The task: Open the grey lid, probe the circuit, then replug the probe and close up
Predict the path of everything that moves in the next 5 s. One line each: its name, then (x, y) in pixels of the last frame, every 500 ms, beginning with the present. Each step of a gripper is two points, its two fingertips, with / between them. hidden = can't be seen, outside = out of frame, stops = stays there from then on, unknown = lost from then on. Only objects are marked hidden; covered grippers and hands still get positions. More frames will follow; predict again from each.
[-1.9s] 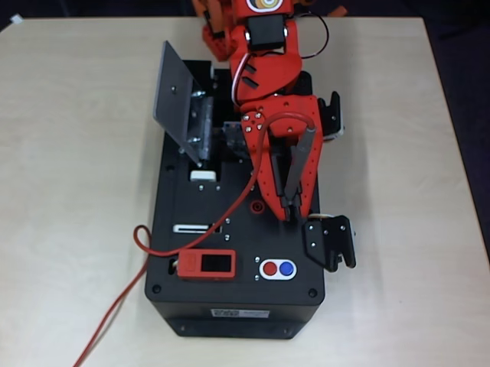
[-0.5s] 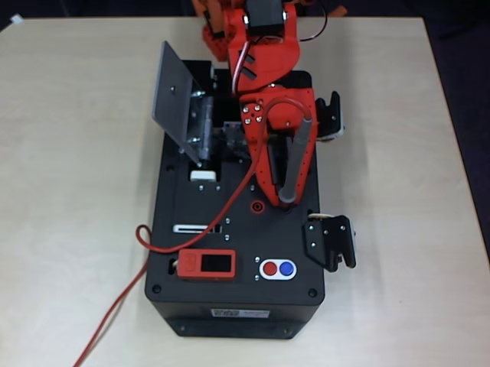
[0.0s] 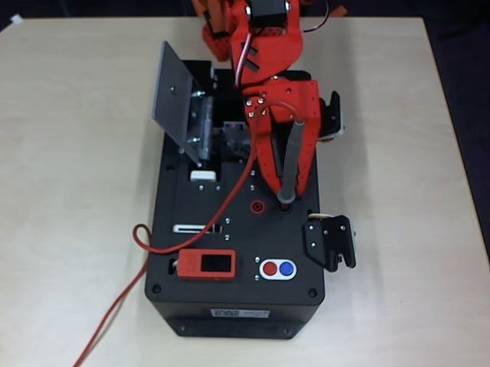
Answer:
grey hinged lid: (176, 102) (176, 102) (176, 102) (176, 102) (179, 102) (198, 102) (234, 115) (251, 129) stops
red robot gripper: (280, 196)/(295, 196) (249, 149)/(261, 150) (188, 109)/(198, 112) (92, 111)/(100, 115) (69, 145)/(77, 148) (130, 148)/(138, 148) (185, 137)/(194, 138) (229, 123)/(239, 123) (254, 88)/(265, 86) (269, 67)/(281, 63) outside

